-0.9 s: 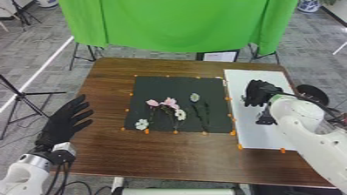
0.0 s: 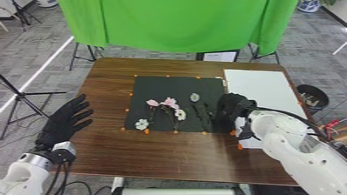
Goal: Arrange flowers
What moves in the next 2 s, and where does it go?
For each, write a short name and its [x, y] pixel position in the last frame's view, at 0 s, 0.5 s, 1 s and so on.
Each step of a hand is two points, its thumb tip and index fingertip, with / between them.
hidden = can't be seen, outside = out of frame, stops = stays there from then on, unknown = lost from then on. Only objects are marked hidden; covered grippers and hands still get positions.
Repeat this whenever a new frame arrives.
left hand: [92, 121]/[93, 111] [93, 120]/[93, 110] [96, 119]/[96, 109] [105, 119]/[103, 107] [111, 115]/[110, 104]
right hand: [218, 116]/[217, 112] [222, 108]/[219, 101] [229, 93]/[231, 82] [241, 98]/[244, 86] [243, 109]/[245, 97]

